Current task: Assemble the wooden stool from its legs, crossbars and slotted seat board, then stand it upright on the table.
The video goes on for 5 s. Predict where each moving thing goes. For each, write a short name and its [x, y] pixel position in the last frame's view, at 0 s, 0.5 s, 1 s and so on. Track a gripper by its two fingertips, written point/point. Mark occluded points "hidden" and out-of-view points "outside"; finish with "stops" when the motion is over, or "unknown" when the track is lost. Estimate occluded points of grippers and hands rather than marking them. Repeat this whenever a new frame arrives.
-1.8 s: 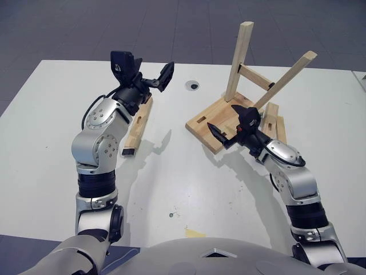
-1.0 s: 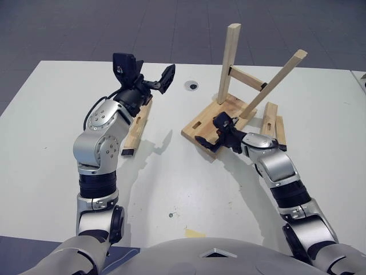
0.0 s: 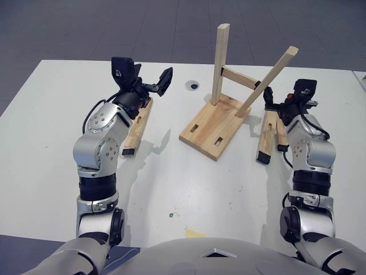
wooden stool seat with two legs attached: [225, 105] [210, 100] stops
short wooden crossbar: [281, 133] [281, 133] [282, 133] [282, 133] [283, 133] [289, 128] [316, 61] [234, 28] [207, 36] [183, 50] [182, 46]
left gripper: [141, 64]/[172, 67] [143, 65]/[174, 69] [127, 64]/[158, 65] [111, 64]/[143, 62] [100, 63]/[132, 60] [109, 65]/[141, 62] [122, 44]/[153, 37] [166, 38]/[191, 24] [169, 39]/[193, 25] [172, 37]/[193, 25] [177, 34]/[188, 27]
right gripper: [267, 87]/[301, 87] [233, 79]/[265, 78] [249, 101]/[275, 101] [266, 122]/[284, 123] [279, 139]/[292, 141] [284, 136]/[296, 138] [304, 79]/[319, 81] [234, 55]/[250, 47] [211, 65]/[227, 55] [192, 80]/[206, 69] [194, 81]/[208, 69]

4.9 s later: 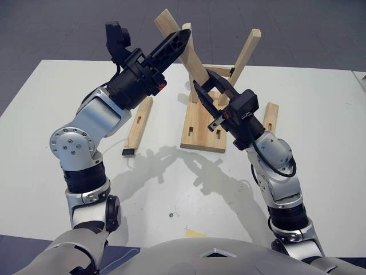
short wooden crossbar: [184, 49] [177, 35] [127, 70] [121, 92] [126, 102] [126, 102] [129, 102] [132, 105] [136, 108] [138, 109] [139, 109]
left gripper: [179, 37]/[190, 30] [169, 23]/[179, 14] [118, 63]/[128, 58] [113, 85]/[122, 82] [117, 95]/[126, 92] [117, 95]/[126, 93] [120, 95]/[129, 92] [125, 99]/[134, 97] [130, 103]/[139, 101] [131, 104]/[141, 103] [128, 88]/[145, 88]
right gripper: [193, 80]/[206, 69] [195, 82]/[212, 68] [200, 86]/[228, 68] [203, 88]/[239, 67] [203, 88]/[240, 67] [203, 88]/[240, 68] [202, 90]/[238, 69] stops

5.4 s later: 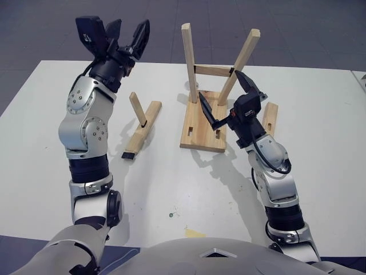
slotted wooden leg: [142, 130] [142, 130] [142, 131] [142, 132] [142, 132] [142, 132] [149, 130] [130, 51] [171, 59] [200, 72] [206, 79]
short wooden crossbar: [138, 109] [138, 109] [137, 110] [136, 112] [136, 112] [136, 112] [143, 113] [116, 33] [150, 41] [175, 55] [184, 63]
left gripper: [120, 19]/[148, 19] [124, 41]/[153, 42] [126, 54]/[155, 56] [127, 62]/[155, 65] [120, 92]/[147, 98] [125, 125]/[145, 131] [137, 136]/[148, 143] [115, 64]/[133, 71] [148, 72]/[164, 83] [173, 86]/[186, 101] [179, 90]/[191, 106]
right gripper: [199, 92]/[235, 70] [198, 92]/[234, 71] [198, 92]/[233, 71] [197, 93]/[232, 71] [197, 95]/[232, 74] [197, 96]/[232, 76] [197, 96]/[232, 76] [209, 80]/[234, 76] [224, 63]/[235, 55] [230, 65]/[234, 52] [233, 71]/[236, 48]

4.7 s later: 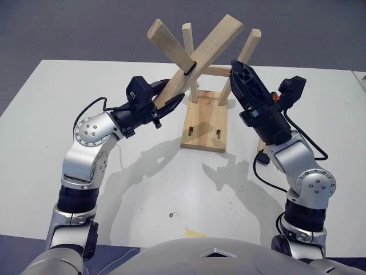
slotted wooden leg: [198, 64] [210, 84] [213, 87] [219, 92] [244, 101] [269, 110] [267, 112] [269, 105] [266, 100] [258, 99] [255, 99]
short wooden crossbar: [172, 47] [190, 69] [194, 76] [200, 82] [225, 91] [250, 99] [248, 102] [246, 99] [239, 100] [229, 107] [224, 111]
left gripper: [170, 80]/[185, 94] [182, 94]/[194, 110] [184, 96]/[195, 112] [176, 95]/[189, 110] [129, 80]/[153, 85] [81, 65]/[118, 60] [94, 70]/[129, 65] [100, 73]/[134, 69] [102, 74]/[136, 70] [104, 74]/[137, 70] [110, 76]/[142, 73]
right gripper: [230, 71]/[233, 60] [234, 70]/[237, 46] [235, 67]/[238, 52] [237, 74]/[237, 63] [262, 86]/[263, 75] [287, 99]/[289, 88] [285, 101]/[286, 90] [283, 92]/[285, 82] [272, 90]/[276, 82] [253, 97]/[260, 92] [270, 80]/[276, 72]

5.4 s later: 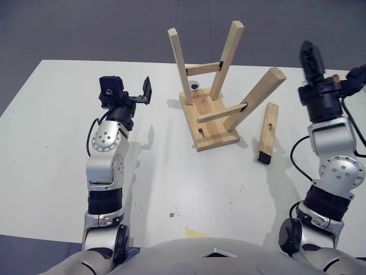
slotted wooden leg: [254, 100] [254, 100] [254, 100] [254, 100] [254, 100] [254, 100] [254, 100] [254, 100] [254, 100] [250, 102] [240, 108]
short wooden crossbar: [222, 113] [222, 113] [222, 113] [222, 113] [222, 113] [222, 113] [222, 113] [222, 113] [222, 113] [217, 115] [206, 117]
slotted wooden leg: [268, 133] [268, 133] [267, 132] [290, 91] [279, 27] [210, 23] [184, 45] [167, 33] [131, 17] [98, 12] [107, 34]
left gripper: [117, 79]/[148, 76] [116, 81]/[147, 80] [116, 82]/[147, 81] [114, 77]/[146, 75] [115, 26]/[141, 25] [152, 0]/[149, 0] [150, 0]/[156, 0] [129, 0]/[133, 0] [88, 0]/[88, 0] [53, 6]/[52, 5] [73, 21]/[81, 17]
right gripper: [303, 54]/[306, 41] [262, 120]/[292, 122] [260, 134]/[280, 134] [279, 106]/[298, 106] [267, 47]/[294, 40] [210, 56]/[235, 33] [197, 81]/[218, 58] [203, 77]/[226, 53] [251, 45]/[283, 34] [304, 20]/[344, 21] [272, 62]/[299, 49]

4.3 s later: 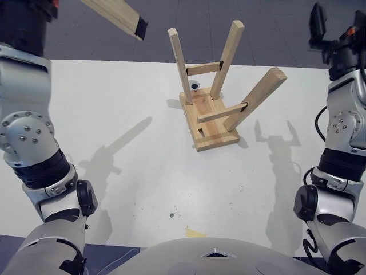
wooden stool seat with two legs attached: [208, 98] [204, 100] [200, 102] [197, 104] [196, 106] [199, 107] [200, 107] [200, 107] [200, 108] stops
slotted wooden leg: [254, 100] [244, 106] [233, 112] [223, 118] [215, 123] [209, 125] [210, 126] stops
short wooden crossbar: [222, 113] [211, 116] [199, 119] [189, 122] [183, 124] [179, 121] stops
slotted wooden leg: [94, 3] [104, 25] [113, 47] [124, 66] [137, 75] [135, 85] [145, 97] [152, 102] [153, 104] stops
left gripper: [46, 0]/[40, 0] [65, 15]/[70, 12] [84, 31]/[99, 24] [104, 45]/[127, 36] [122, 54]/[144, 47] [121, 64]/[142, 59] [134, 79]/[153, 75] [145, 86]/[164, 83] [148, 88]/[166, 86] [151, 92]/[170, 93] [150, 91]/[169, 91]
right gripper: [317, 3]/[361, 9] [285, 45]/[317, 38] [252, 87]/[272, 66] [224, 122]/[235, 93] [212, 128]/[225, 110] [204, 127]/[218, 116] [204, 129]/[219, 118] [202, 129]/[217, 119] stops

